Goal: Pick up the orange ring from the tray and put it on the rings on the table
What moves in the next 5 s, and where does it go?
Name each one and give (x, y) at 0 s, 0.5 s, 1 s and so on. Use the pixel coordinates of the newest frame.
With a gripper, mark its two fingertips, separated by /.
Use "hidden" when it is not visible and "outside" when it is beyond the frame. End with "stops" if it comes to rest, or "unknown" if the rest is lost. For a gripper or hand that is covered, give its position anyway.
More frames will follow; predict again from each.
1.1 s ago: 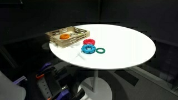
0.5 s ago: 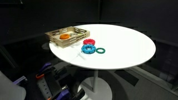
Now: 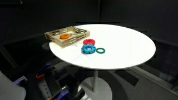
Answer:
gripper: outside outside (61, 15)/(56, 14) (62, 24)/(57, 22) (62, 24)/(57, 22) (64, 25)/(59, 23) (69, 30)/(64, 28) (69, 35)/(63, 32) (70, 37)/(64, 34) (70, 38)/(65, 36) (69, 39)/(66, 38)

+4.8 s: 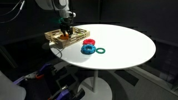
orange ring: (65, 37) (66, 36) (68, 32) (75, 32) (80, 33) (85, 37) (86, 40) (85, 42) stops
gripper: (70, 39)/(65, 37) (69, 38)/(67, 38) (70, 34)/(70, 33) (76, 32)/(75, 31) (83, 35)/(82, 35) (86, 40)/(85, 39) (87, 43)/(86, 41) (87, 42)/(84, 38) (80, 36)/(76, 32) (71, 23)/(67, 22) (68, 4)/(63, 5)

